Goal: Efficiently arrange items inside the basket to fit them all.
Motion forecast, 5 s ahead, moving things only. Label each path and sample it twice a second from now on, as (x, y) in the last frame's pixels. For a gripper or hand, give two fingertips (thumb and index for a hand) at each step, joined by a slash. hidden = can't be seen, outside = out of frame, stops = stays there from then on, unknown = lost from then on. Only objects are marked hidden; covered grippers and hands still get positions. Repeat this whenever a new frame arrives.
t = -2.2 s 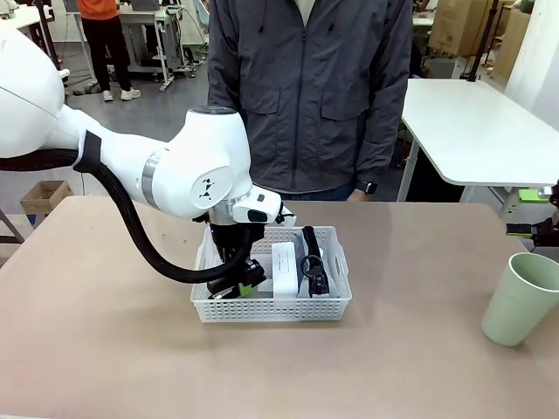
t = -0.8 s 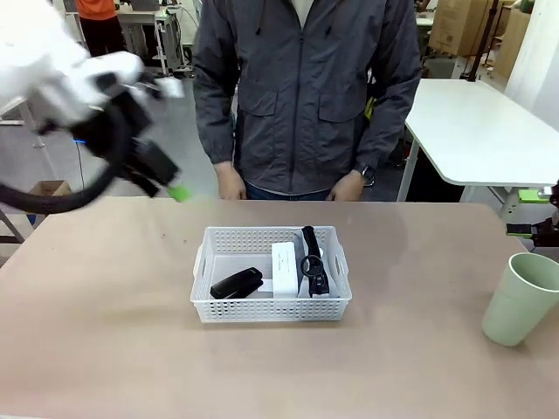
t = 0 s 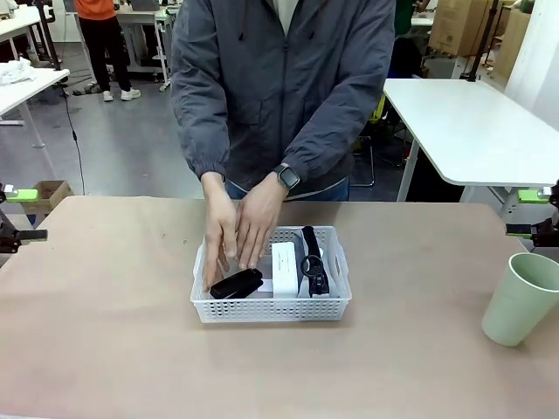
black stapler: (237, 285) (252, 280) (266, 278) stops
hand on the left: (231, 258)/(212, 286) (246, 269)/(240, 297) (257, 262)/(256, 296) (235, 224)/(231, 245) (218, 202)/(212, 215) (208, 204)/(203, 217) (202, 205)/(199, 217) (203, 205)/(200, 217) (221, 204)/(217, 217) (232, 201)/(228, 214) (235, 201)/(230, 214)
hand on the right: (235, 234)/(238, 261) (235, 236)/(247, 264) (244, 234)/(259, 261) (292, 213)/(303, 232) (320, 201)/(327, 215) (317, 203)/(322, 216) (318, 204)/(322, 217) (320, 206)/(325, 218) (333, 205)/(337, 218) (338, 204)/(343, 217) (338, 204)/(343, 217)
robot's right gripper: (505, 229)/(517, 196) (505, 229)/(518, 196) (505, 229)/(517, 196) (505, 229)/(517, 196) (506, 231)/(519, 198) outside outside outside outside outside outside

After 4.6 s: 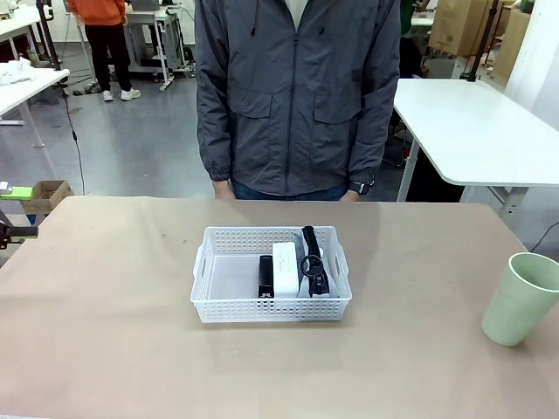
light green cup: (522, 299) (522, 299) (522, 299) (522, 299) (522, 298) (520, 297) (520, 298) (519, 303) (519, 305) (520, 305) (528, 284)
robot's right gripper: outside outside (557, 298)/outside (540, 309)/outside (521, 298)/(537, 333) (505, 295)/(520, 329) (491, 302)/(509, 336) (493, 296)/(512, 328) (493, 301)/(501, 315) (494, 301)/(503, 316) (508, 281)/(531, 309)

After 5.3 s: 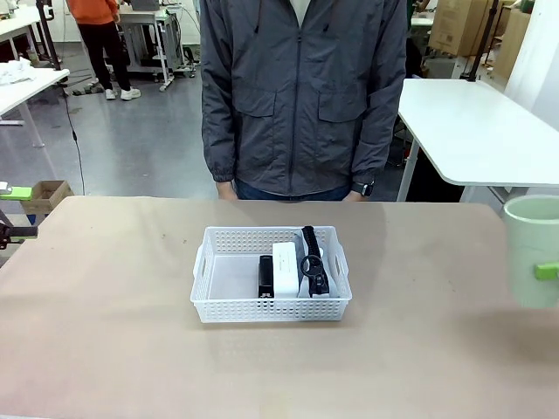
light green cup: (535, 251) (494, 233) (506, 237) (420, 216) (314, 217) (246, 218) (249, 222) (252, 242) (233, 255) (229, 257) (232, 266)
robot's right gripper: (512, 253)/(526, 268) (476, 235)/(489, 250) (487, 239)/(501, 252) (420, 230)/(409, 226) (324, 234)/(281, 224) (269, 233)/(219, 225) (274, 231)/(225, 224) (272, 252)/(229, 242) (252, 266)/(212, 260) (248, 267)/(209, 262) (251, 276)/(214, 271)

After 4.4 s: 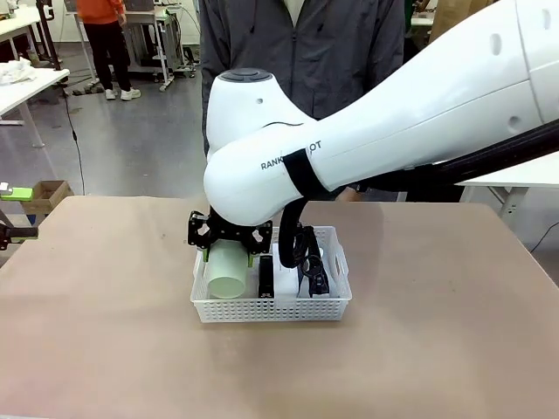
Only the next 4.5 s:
light green cup: (229, 256) (231, 264) (234, 272) (235, 275) stops
robot's right gripper: (248, 265)/(209, 259) (251, 275)/(213, 270) (252, 281)/(215, 276) (253, 280)/(214, 275) (255, 277)/(213, 271) (287, 241)/(241, 230) (364, 227)/(330, 194) (463, 235)/(459, 189) (466, 240)/(464, 195) (467, 237)/(465, 192)

